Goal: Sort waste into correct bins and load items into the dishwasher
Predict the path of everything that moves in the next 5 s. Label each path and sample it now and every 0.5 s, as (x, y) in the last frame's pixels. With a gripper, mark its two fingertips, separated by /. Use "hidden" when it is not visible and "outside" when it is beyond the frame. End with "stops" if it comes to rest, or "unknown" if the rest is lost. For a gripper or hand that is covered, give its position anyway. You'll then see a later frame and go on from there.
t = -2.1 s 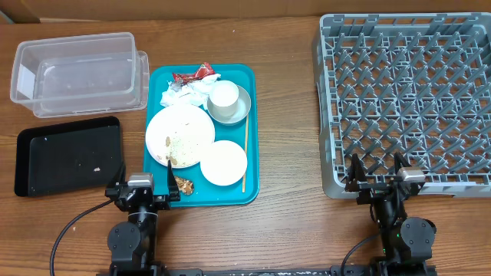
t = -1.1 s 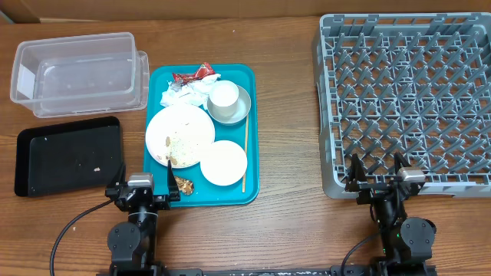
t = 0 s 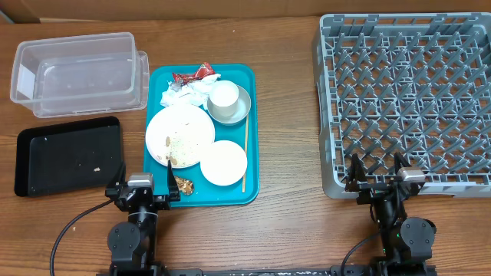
robot's left gripper: (126, 163)/(168, 162) (131, 161)/(173, 162) (184, 161)/(208, 179) (186, 166)/(212, 172) (155, 171)/(191, 159) (147, 193)/(179, 169) (154, 194)/(181, 174) (167, 198)/(189, 180) (170, 190)/(186, 177) (172, 193)/(184, 183) (172, 192)/(180, 185)

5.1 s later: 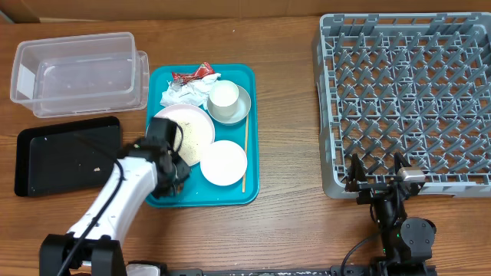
brown food scrap: (176, 185) hidden hidden (82, 171) hidden (80, 170) stops
robot's left gripper: (170, 188)/(179, 180) (104, 149)/(111, 137) (67, 172)/(74, 155) (69, 167)/(80, 141) (153, 120)/(170, 104) (212, 134)/(231, 134) (234, 155)/(253, 159) (228, 163)/(247, 167) (214, 159)/(231, 160) (202, 120)/(220, 116) (203, 132)/(220, 129)

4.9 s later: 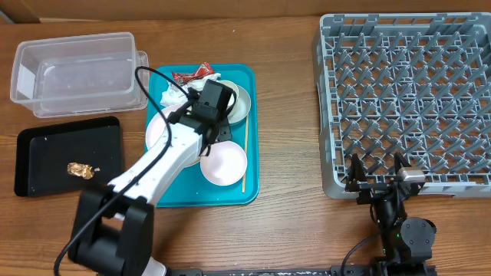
large white plate: (180, 136) (180, 136) (180, 136) (179, 136) (179, 136) (177, 136) (171, 145) (165, 145) (161, 134) (134, 114) (91, 132)
small white dish: (223, 163) (223, 163) (224, 169) (224, 172) (225, 176) stops
leftover rice: (181, 143) (181, 143) (181, 143) (180, 143) (180, 143) (179, 143) (176, 154) hidden hidden hidden (98, 142)
robot's left gripper: (202, 131)/(220, 128) (202, 137)/(218, 134) (202, 142)/(217, 139) (203, 142)/(215, 140) (203, 143)/(214, 141) (203, 149)/(213, 147) (204, 149)/(207, 148) (201, 145)/(201, 145) (196, 129)/(196, 129) (172, 105)/(172, 105) (119, 105)/(119, 105)

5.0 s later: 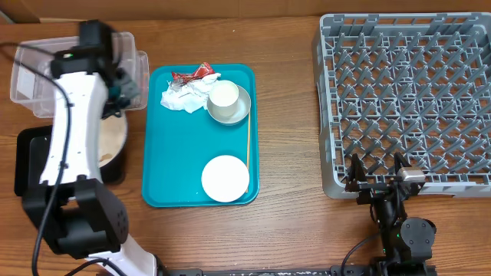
large white plate: (91, 132) (76, 138) (76, 134) (79, 128) (79, 122) (70, 119) (64, 120) (59, 120) (59, 125) (61, 129) (65, 127)
leftover rice: (98, 142) (79, 154) (78, 156) (82, 156) stops
robot's left gripper: (119, 105)/(119, 105) (91, 108)/(91, 108) (91, 98)/(91, 98) (80, 97)/(80, 97) (73, 95)/(74, 95) (58, 95)/(58, 95) (42, 97)/(42, 97) (41, 97)/(41, 97) (43, 104)/(43, 104) (47, 103)/(47, 102) (53, 108)/(53, 108)

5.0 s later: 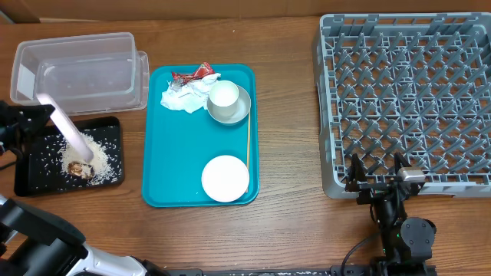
large white plate: (65, 127) (102, 134) (144, 135) (176, 134) (181, 143) (182, 149) stops
robot's left gripper: (53, 108)/(53, 108) (100, 104)/(100, 104) (170, 115)/(170, 115) (216, 125)/(216, 125) (216, 132)/(216, 132) (211, 136)/(218, 135) (200, 109)/(224, 106) (190, 71)/(227, 65) (168, 63)/(200, 51) (182, 89)/(209, 80) (194, 95)/(202, 92)

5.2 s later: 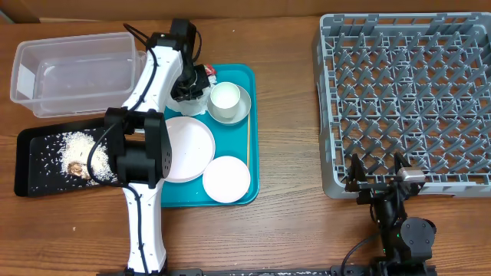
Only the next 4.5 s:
crumpled white napkin: (189, 96) (186, 87) (178, 70) (129, 66) (94, 74) (94, 86) stops
red wrapper: (196, 75) (198, 80) (197, 84) (196, 84) (196, 84) (196, 84) (196, 85) (195, 86) (194, 87) (185, 84)
robot's left gripper: (198, 96)/(198, 96) (191, 77)/(191, 77) (183, 65)/(183, 65) (104, 39)/(104, 39) (71, 61)/(100, 35) (134, 62)/(162, 41) (180, 66)/(202, 50) (191, 90)/(208, 70) (201, 89)/(206, 83) (192, 78)/(192, 78)

